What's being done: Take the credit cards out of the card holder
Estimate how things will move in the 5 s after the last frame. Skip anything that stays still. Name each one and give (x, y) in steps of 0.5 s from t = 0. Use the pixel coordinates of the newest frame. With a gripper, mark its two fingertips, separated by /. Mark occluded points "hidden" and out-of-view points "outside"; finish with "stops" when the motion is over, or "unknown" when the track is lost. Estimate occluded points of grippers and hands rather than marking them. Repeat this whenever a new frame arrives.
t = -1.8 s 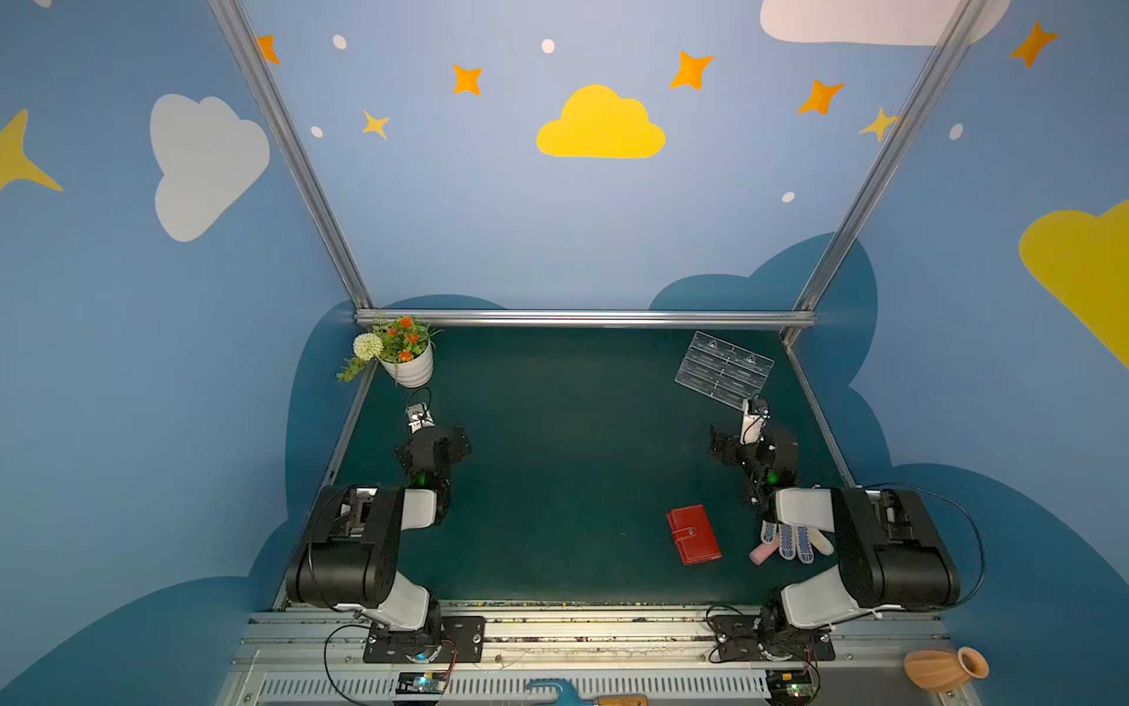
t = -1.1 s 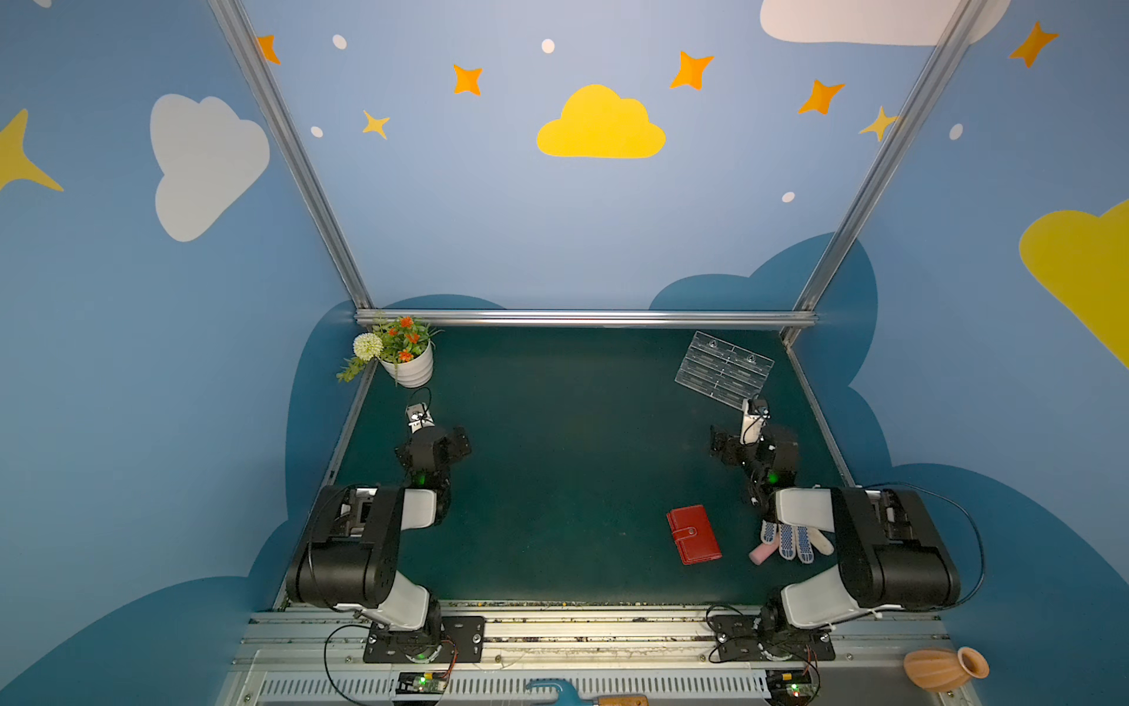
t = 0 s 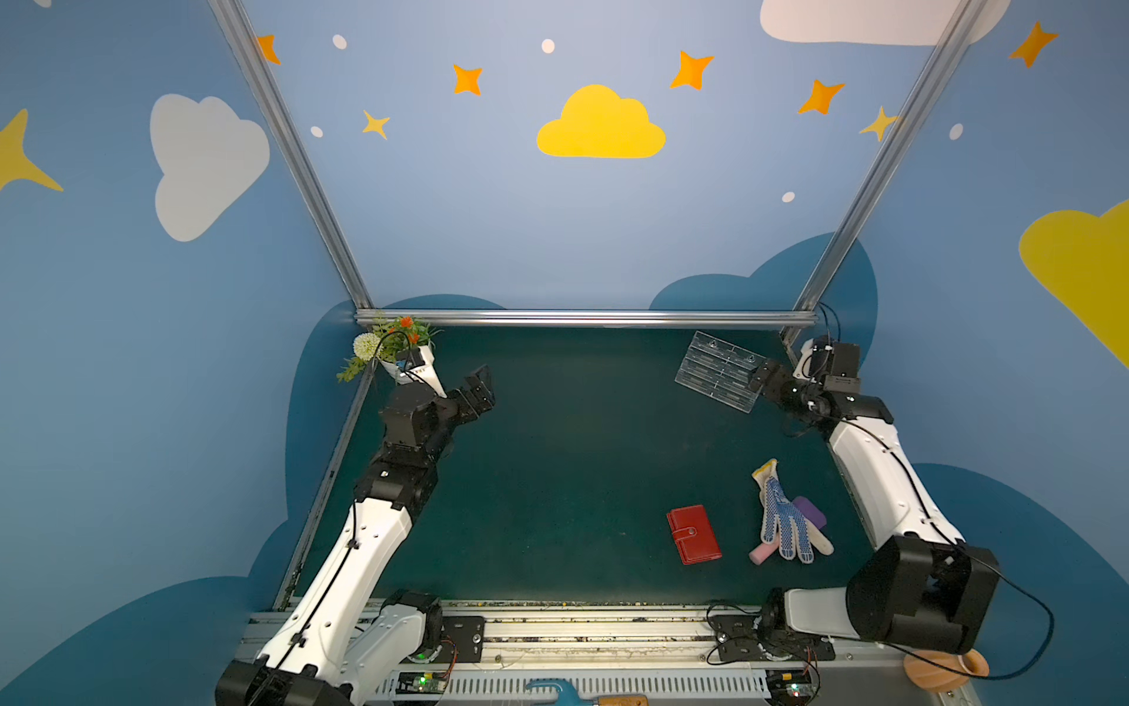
clear acrylic card rack: (723, 371) (723, 371) (723, 371) (723, 371) (724, 372) (717, 375) (680, 389) (636, 407) (581, 432) stops
left gripper: (485, 369)/(494, 402) (524, 396)/(524, 429) (555, 419)/(549, 451) (554, 424)/(549, 456) (551, 427)/(547, 460) (548, 430)/(545, 462) (543, 430)/(542, 462) (540, 432)/(539, 465) (539, 448)/(538, 477) stops
right gripper: (757, 365)/(750, 388) (771, 357)/(765, 377) (782, 349)/(777, 366) (776, 348)/(773, 364) (772, 350)/(769, 365) (759, 352)/(758, 368) (717, 359)/(718, 373) (669, 368)/(672, 383) (610, 387)/(613, 405) (599, 390)/(603, 408) (596, 382)/(601, 404)

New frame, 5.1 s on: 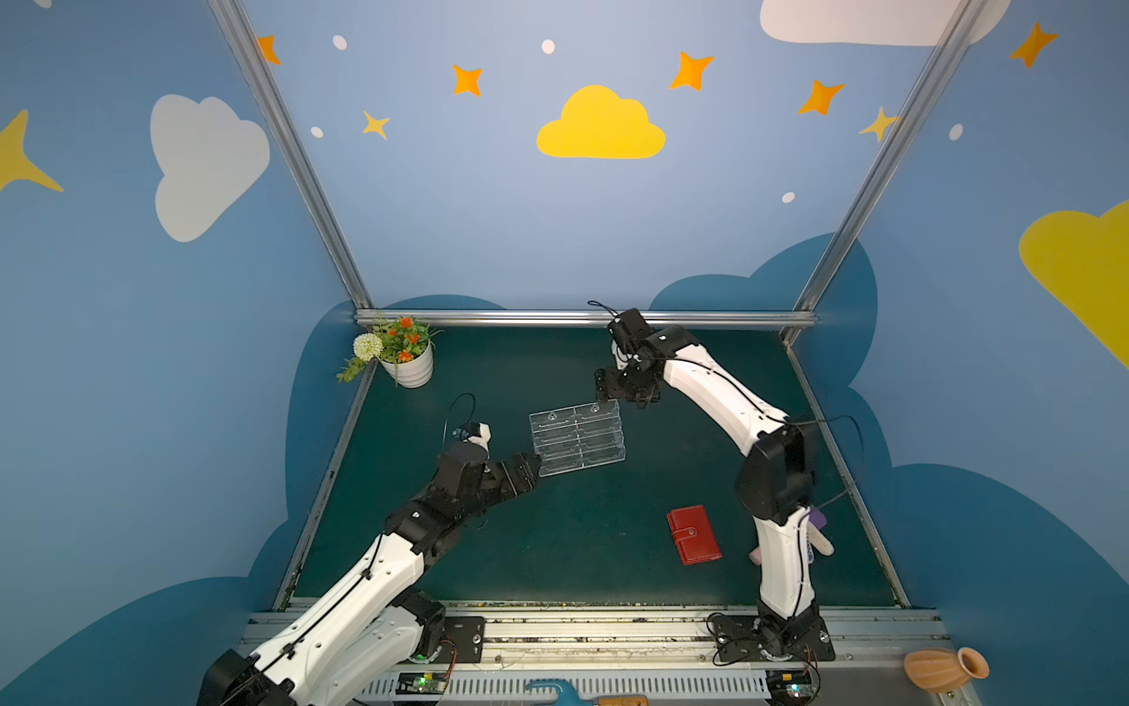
red card holder: (693, 533) (693, 533) (693, 533) (687, 530) (681, 527) (676, 524) (668, 518) (661, 507) (657, 501) (653, 496) (646, 496)
left gripper: (538, 455)/(536, 485) (550, 459)/(543, 489) (596, 475)/(596, 503) (610, 482)/(610, 508) (623, 489)/(623, 512) (637, 496)/(637, 517) (637, 496)/(637, 517) (651, 497)/(644, 513) (651, 494)/(642, 508) (645, 490)/(635, 504) (636, 487)/(629, 500)
right gripper: (596, 376)/(602, 399) (686, 422)/(681, 443) (711, 503)/(707, 521) (706, 510)/(700, 526) (700, 517)/(693, 531) (695, 524)/(686, 537) (690, 520)/(680, 532) (684, 515)/(674, 524) (679, 509)/(667, 517) (674, 503)/(662, 510) (667, 493)/(658, 502)

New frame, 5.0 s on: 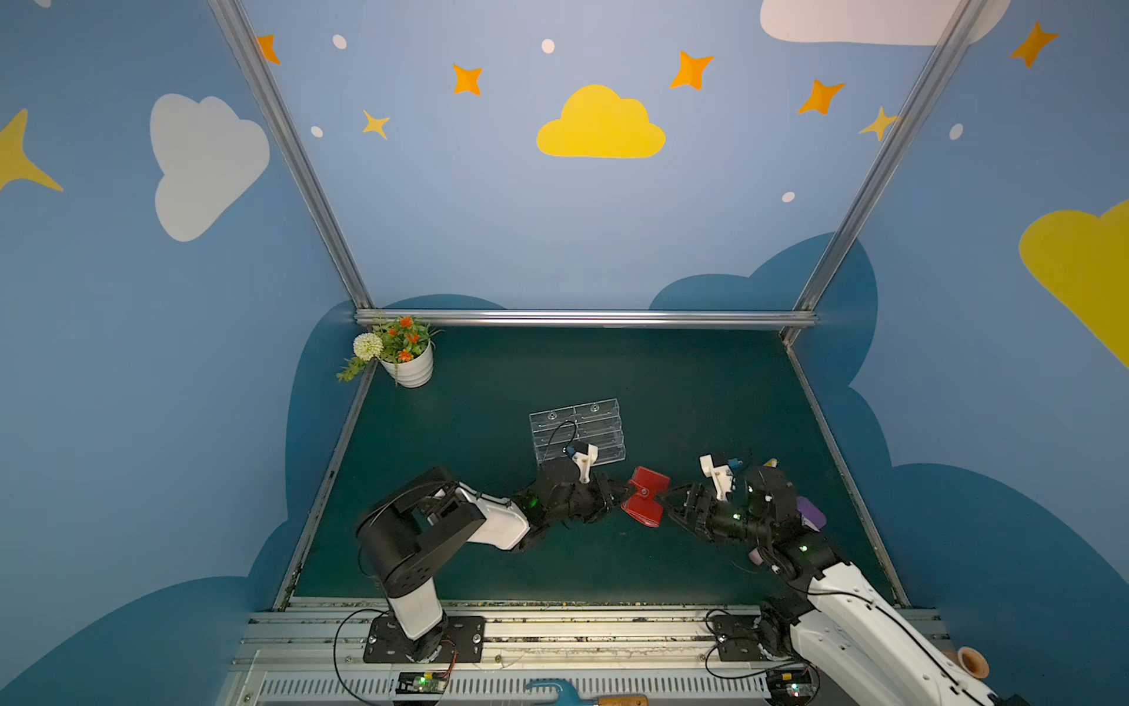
red card holder: (646, 496) (648, 471) (651, 468) (658, 466) (661, 471) (677, 475) (677, 477) (672, 484) stops
left gripper: (635, 487)/(628, 499) (635, 466)/(626, 476) (639, 461)/(630, 471) (646, 461)/(637, 471) (647, 462)/(639, 475) (623, 439)/(626, 471) (650, 482)/(648, 514) stops
right gripper: (667, 492)/(658, 501) (667, 462)/(669, 481) (668, 451)/(674, 469) (663, 447)/(676, 468) (665, 454)/(681, 473) (677, 455)/(697, 478) (675, 458)/(693, 481) (667, 464)/(686, 487) stops

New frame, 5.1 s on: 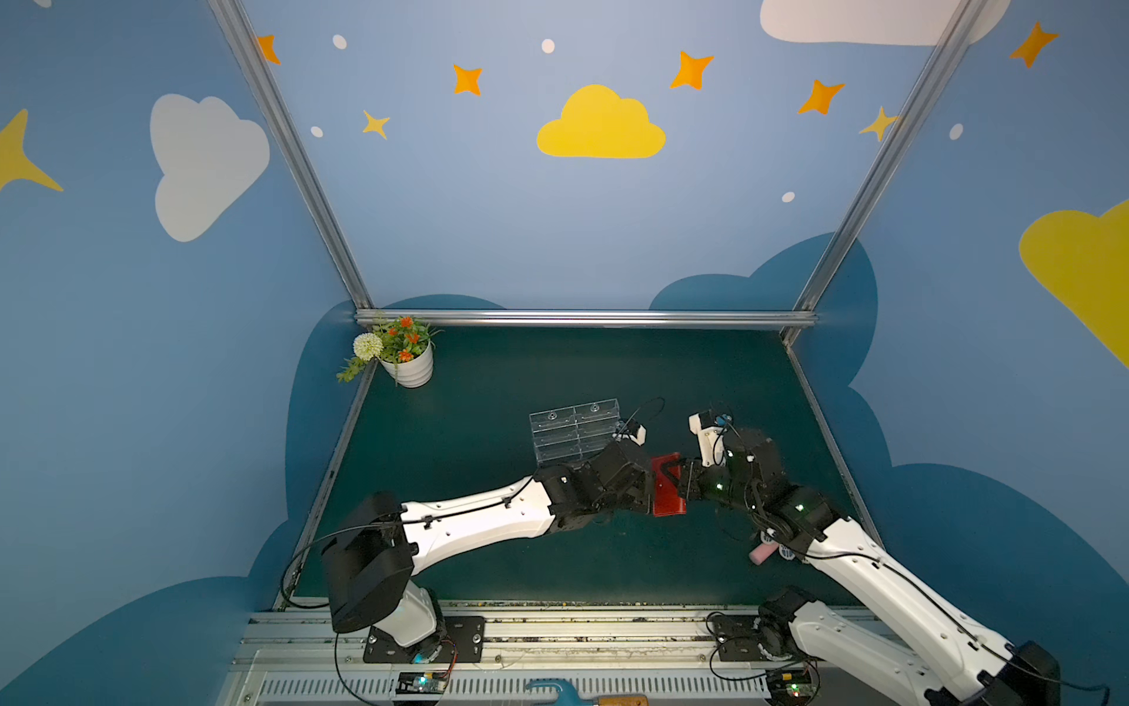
red card holder: (667, 484) (664, 490) (660, 492) (656, 493) (653, 497) (628, 518) stops
left gripper: (658, 484)/(653, 510) (627, 487)/(624, 514) (620, 487)/(614, 513) (627, 488)/(619, 510) (623, 494)/(616, 507) (605, 509)/(598, 521) stops
right gripper: (661, 466)/(681, 489) (659, 472)/(677, 494) (656, 474)/(675, 496) (652, 474)/(672, 497) (649, 478)/(669, 499) (639, 483)/(646, 499) (626, 478)/(629, 502) (623, 483)/(627, 507) (621, 489)/(626, 512) stops

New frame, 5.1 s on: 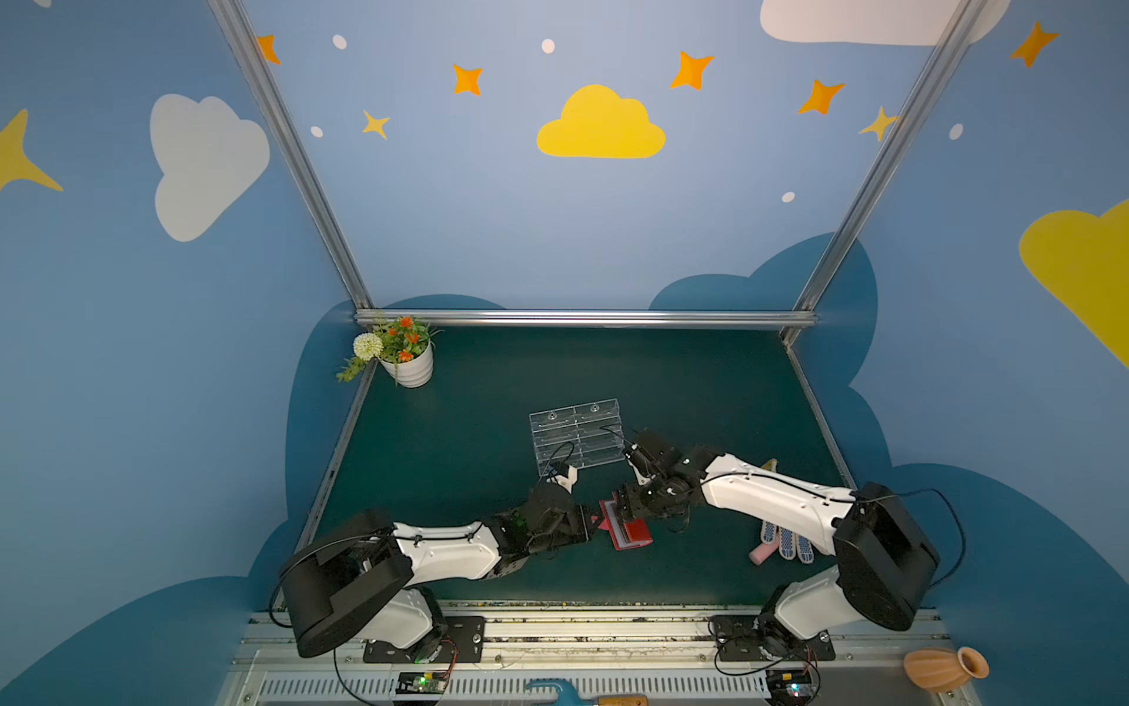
red card holder: (624, 522) (624, 521) (624, 512) (592, 505) (589, 510) (588, 518) (594, 522) stops
left gripper: (600, 515)/(595, 528) (600, 515)/(595, 528) (596, 499)/(591, 510) (579, 492)/(579, 506) (570, 506)/(574, 519) (586, 522)/(594, 534) (624, 526)/(633, 541) (676, 514)/(684, 539) (682, 496)/(690, 525) (614, 486)/(612, 515) (547, 477)/(534, 505)
right gripper: (616, 494)/(624, 517) (623, 503)/(630, 522) (649, 508)/(651, 528) (632, 525)/(634, 539) (614, 523)/(612, 538) (616, 506)/(613, 522) (644, 476)/(644, 492) (689, 463)/(690, 480) (689, 467)/(690, 487) (657, 476)/(655, 496) (624, 484)/(621, 505)

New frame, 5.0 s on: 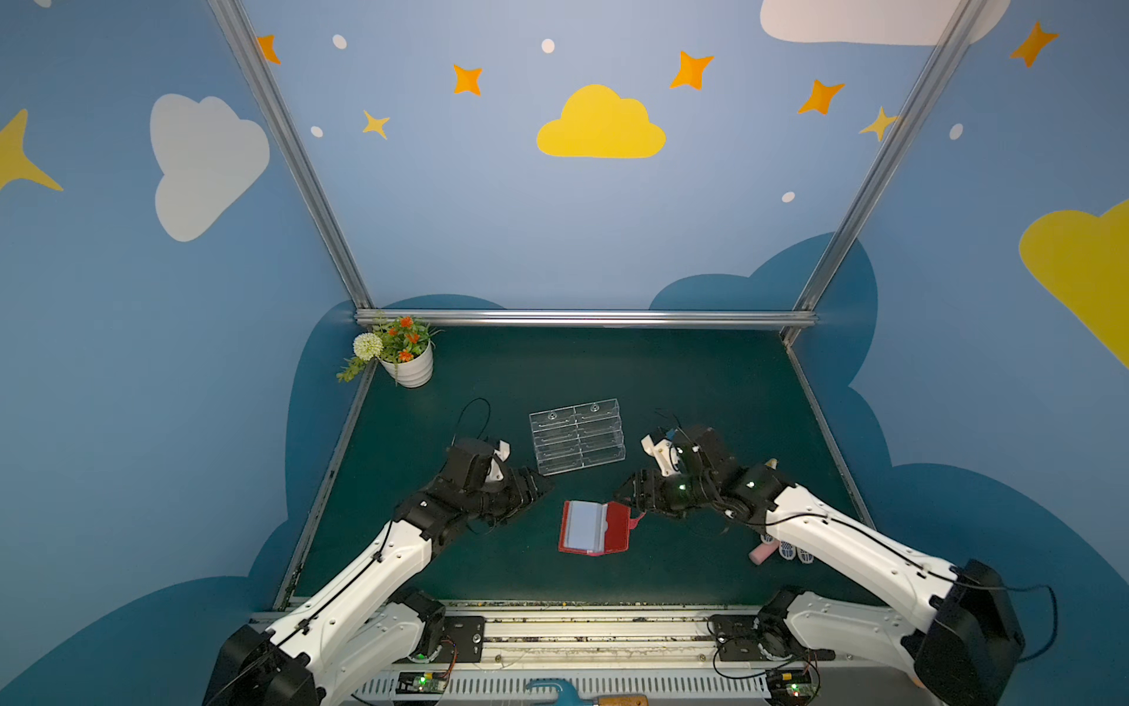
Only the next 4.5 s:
left gripper: (547, 477)/(534, 505) (551, 490)/(540, 513) (554, 504)/(545, 521) (558, 516)/(549, 528) (558, 516)/(549, 528) (558, 517)/(549, 528) (561, 519)/(551, 528) (567, 520)/(555, 528) stops
right gripper: (624, 484)/(621, 505) (619, 495)/(616, 512) (614, 506)/(611, 519) (610, 515)/(606, 524) stops

